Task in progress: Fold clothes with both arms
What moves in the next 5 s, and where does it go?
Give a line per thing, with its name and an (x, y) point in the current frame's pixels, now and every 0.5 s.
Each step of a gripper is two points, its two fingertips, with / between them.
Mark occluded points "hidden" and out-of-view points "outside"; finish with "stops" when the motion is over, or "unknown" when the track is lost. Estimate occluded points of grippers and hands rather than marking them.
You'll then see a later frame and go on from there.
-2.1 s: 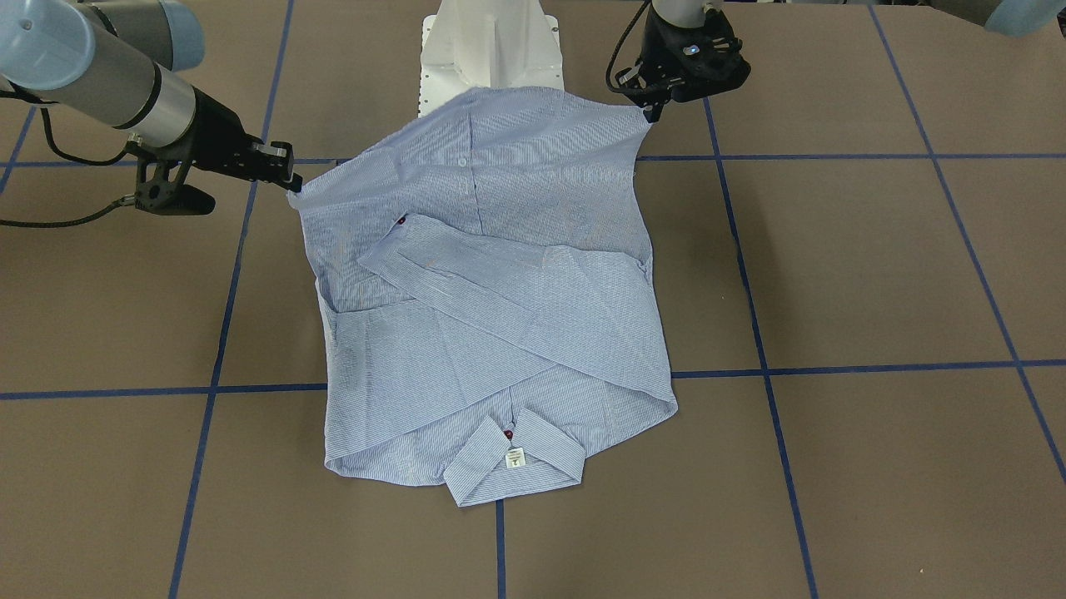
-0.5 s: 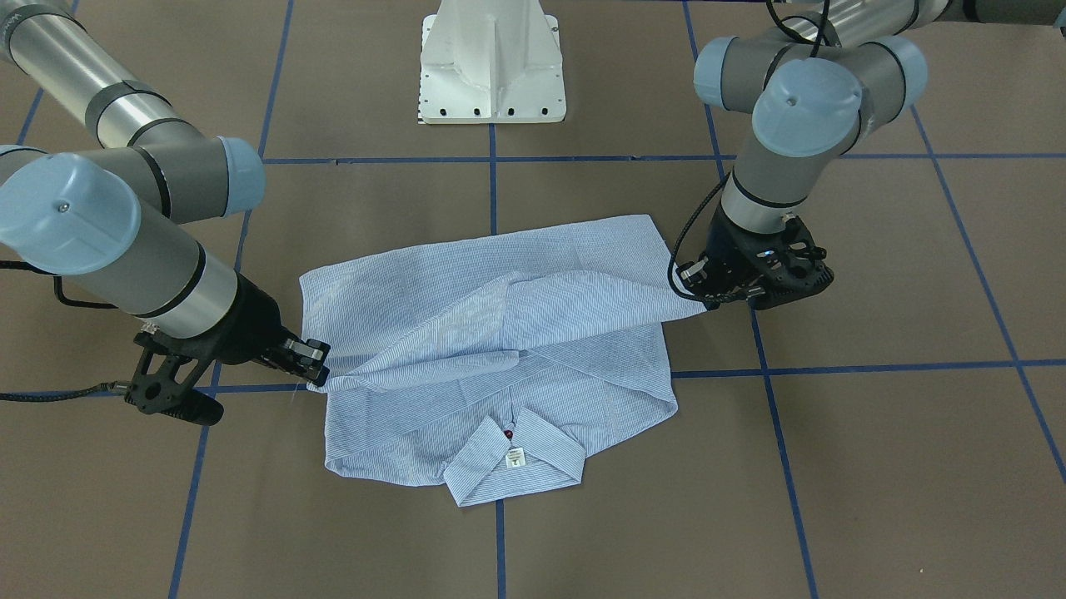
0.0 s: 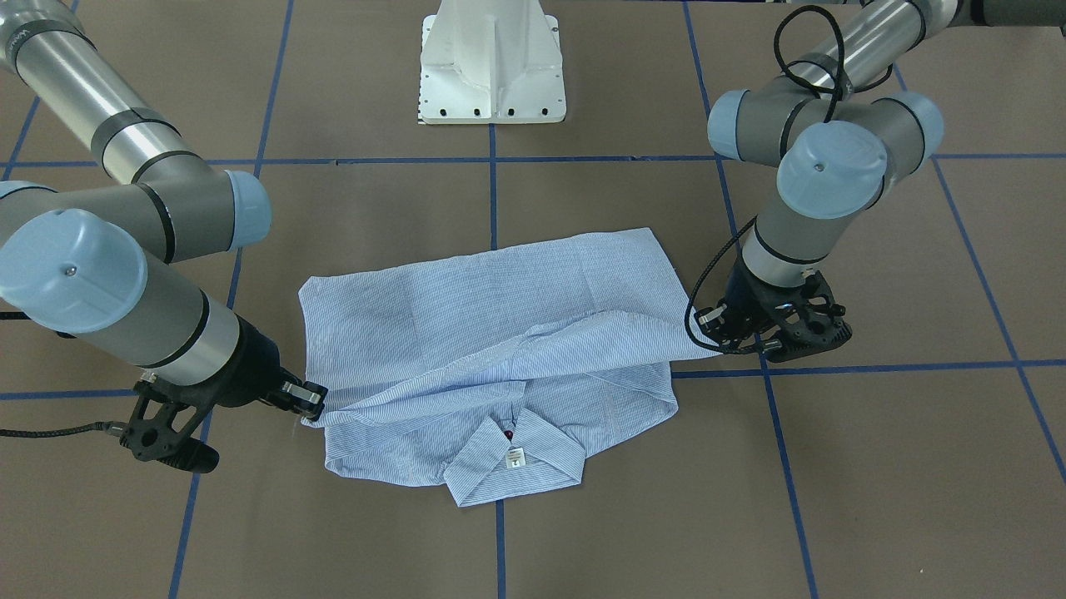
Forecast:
light blue striped shirt: (491, 361) (491, 362) (490, 363) (490, 363) (490, 364) (490, 364) (490, 364) (490, 364) (490, 364) (482, 357) (448, 324)
robot's left gripper: (725, 348)/(725, 348) (715, 370)/(715, 370) (719, 379)/(711, 380) (756, 378)/(705, 390) (768, 367)/(708, 381) (772, 321)/(709, 335) (766, 312)/(702, 326) stops
robot's right gripper: (318, 411)/(318, 411) (303, 422)/(303, 422) (295, 427)/(295, 427) (296, 435)/(286, 431) (323, 434)/(270, 416) (340, 342)/(283, 334) (333, 284)/(279, 279) (338, 280)/(287, 275) (328, 287)/(287, 283) (311, 288)/(304, 288) (298, 260)/(298, 260)

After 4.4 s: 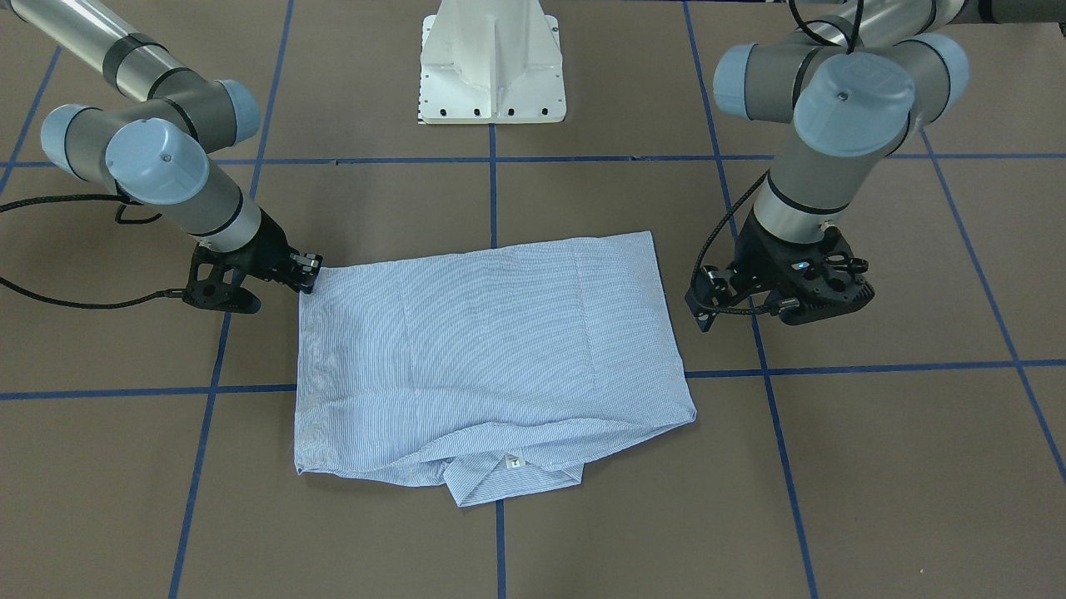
light blue striped shirt: (490, 364) (456, 331) (422, 298) (399, 256) (393, 233) stops
robot's left gripper: (767, 312)/(704, 326) (767, 312)/(703, 325) (765, 308)/(701, 321) (751, 299)/(688, 313) (727, 276)/(665, 287) (654, 240)/(598, 248) (597, 215)/(547, 224) (597, 223)/(550, 234) (601, 227)/(559, 239) (600, 230)/(563, 241) (594, 233)/(567, 240)
robot's right gripper: (313, 289)/(302, 288) (305, 276)/(305, 276) (274, 181)/(273, 181) (305, 80)/(304, 80) (324, 64)/(310, 63) (352, 122)/(303, 126) (344, 150)/(293, 155) (345, 149)/(293, 155) (345, 144)/(294, 150) stops

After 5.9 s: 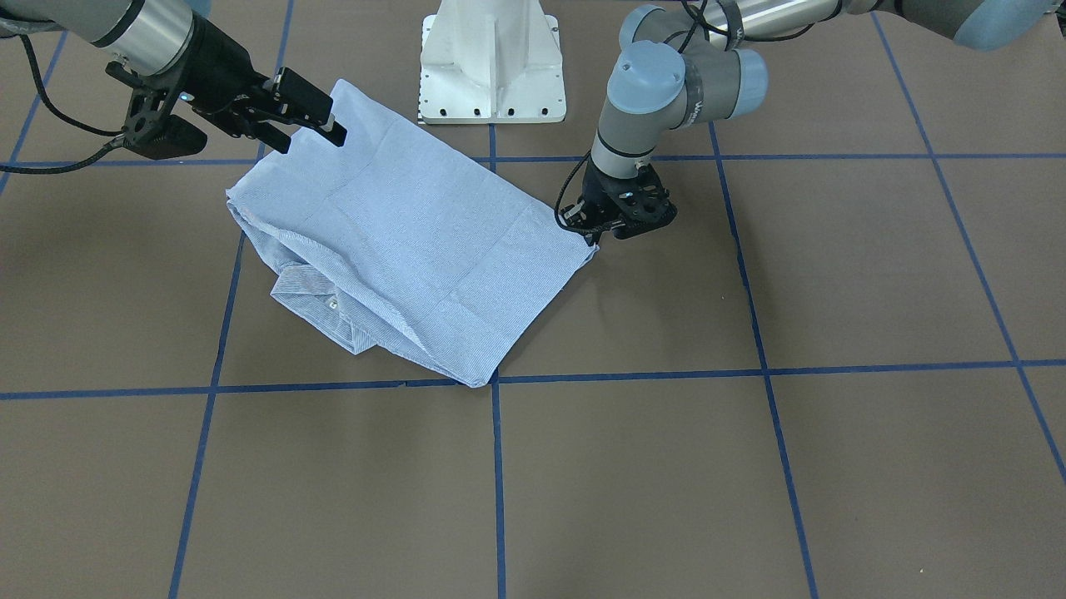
light blue striped shirt: (400, 238) (428, 258) (454, 279) (461, 309) (470, 327) (479, 344) (486, 358) stops
robot's left gripper: (590, 243)/(589, 243) (633, 290)/(633, 290) (628, 345)/(627, 345) (598, 409)/(597, 409) (604, 481)/(603, 481) (603, 490)/(589, 494) (629, 450)/(570, 460) (707, 362)/(648, 365) (727, 342)/(670, 346) stops
robot's right gripper: (343, 141)/(292, 148) (331, 148)/(280, 154) (324, 154)/(273, 160) (318, 163)/(267, 170) (314, 168)/(262, 176) (334, 191)/(279, 199) (358, 268)/(297, 275) (413, 301)/(353, 305) (433, 309)/(375, 313) (404, 315)/(346, 318) (373, 322)/(310, 325)

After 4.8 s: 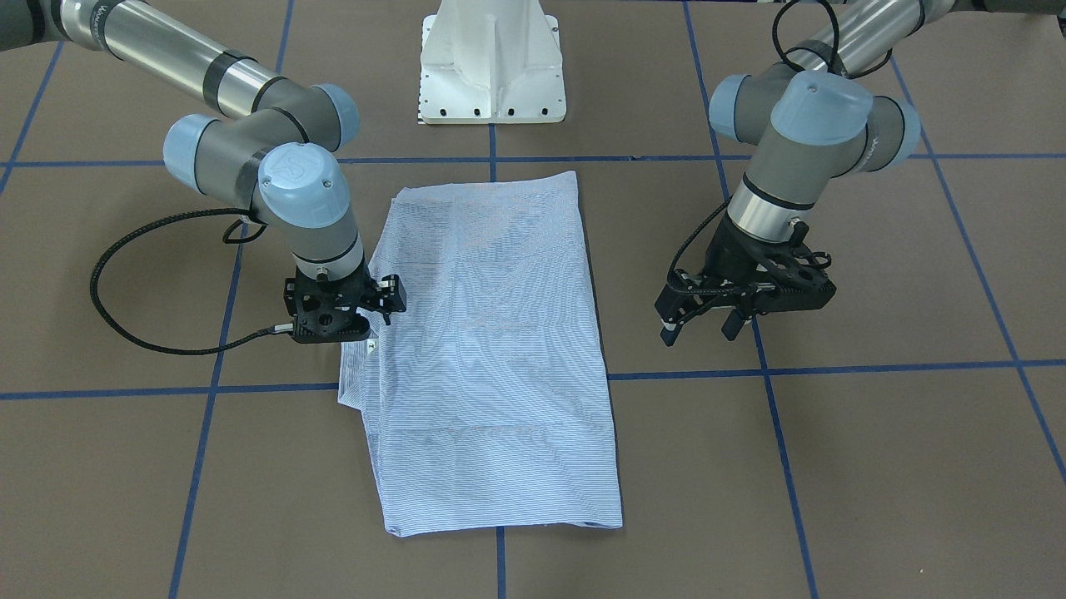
robot's left gripper: (724, 338)/(667, 342) (722, 336)/(664, 339) (699, 313)/(645, 317) (605, 219)/(560, 225) (572, 175)/(532, 184) (586, 176)/(549, 186) (580, 174)/(547, 184) (570, 178)/(550, 183) (571, 184)/(559, 188) (565, 186)/(562, 187) (559, 183)/(558, 183)
robot's right gripper: (386, 320)/(326, 323) (356, 314)/(292, 317) (371, 282)/(306, 288) (396, 210)/(335, 214) (412, 187)/(351, 191) (414, 185)/(354, 190) (417, 176)/(357, 182) (414, 174)/(353, 180) (410, 174)/(350, 180) stops

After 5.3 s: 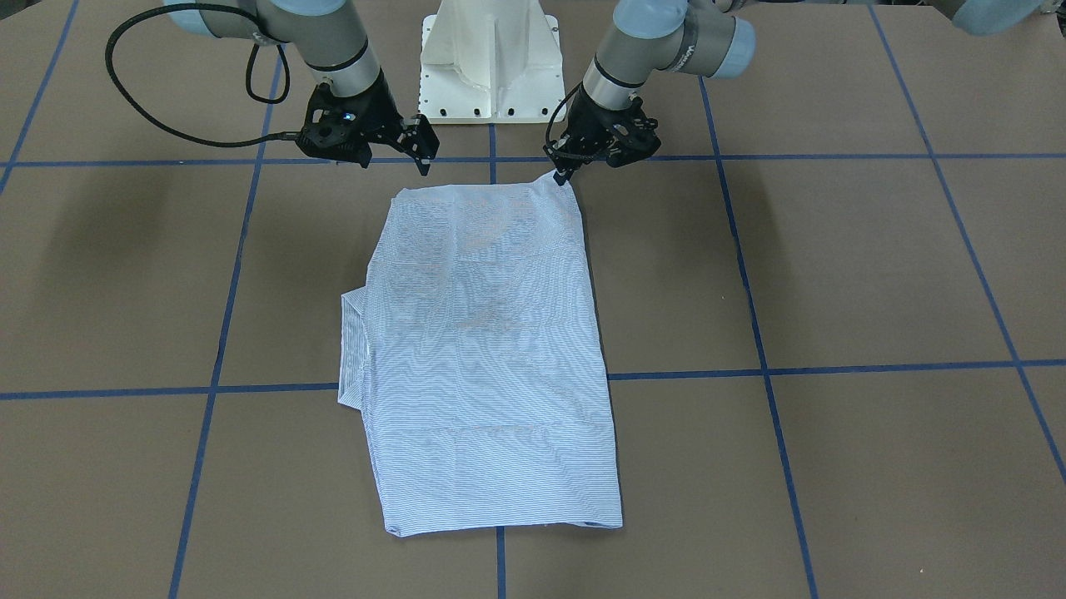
light blue striped shirt: (486, 358) (486, 358) (486, 358) (486, 358) (486, 358) (486, 358) (486, 358) (485, 350) (484, 338) (483, 313) (482, 242)
robot's left gripper: (559, 183)/(558, 184) (561, 185)/(560, 186) (563, 187)/(562, 187) (563, 187)/(563, 187) (563, 187)/(563, 187) (564, 188)/(564, 188) (564, 188)/(564, 188) (565, 188)/(564, 188) (564, 184)/(563, 184) (570, 146)/(569, 146) (571, 75)/(570, 75)
robot's right gripper: (425, 172)/(370, 165) (419, 177)/(371, 169) (418, 192)/(374, 177) (428, 207)/(385, 190) (425, 214)/(384, 195) (422, 213)/(381, 194) (412, 212)/(393, 203) (403, 209)/(402, 208) (402, 199)/(401, 198) (402, 159)/(401, 159) (404, 78)/(403, 78)

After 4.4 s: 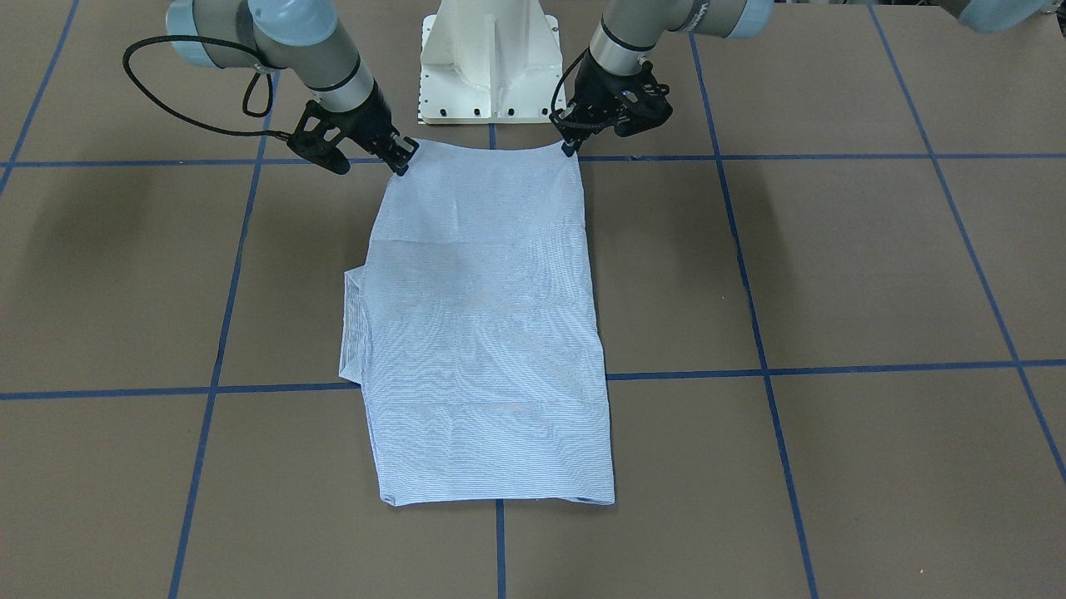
light blue striped shirt: (483, 329) (482, 258) (482, 187) (482, 170) (484, 202) (486, 220) (489, 228) (491, 235) stops
robot's left gripper: (567, 155)/(567, 156) (571, 96)/(570, 97) (577, 13)/(576, 13) (573, 25)/(572, 25) (574, 111)/(573, 112) (585, 179)/(584, 180) (585, 237)/(584, 237) (590, 254)/(589, 254) (608, 262)/(589, 270) (661, 270)/(615, 291) (697, 267)/(649, 285)
robot's right gripper: (403, 172)/(402, 172) (404, 96)/(403, 96) (391, 42)/(390, 42) (381, 64)/(380, 63) (399, 134)/(397, 133) (397, 199)/(396, 199) (411, 238)/(410, 237) (406, 258)/(404, 256) (423, 273)/(389, 247) (470, 229)/(421, 210) (482, 207)/(428, 203)

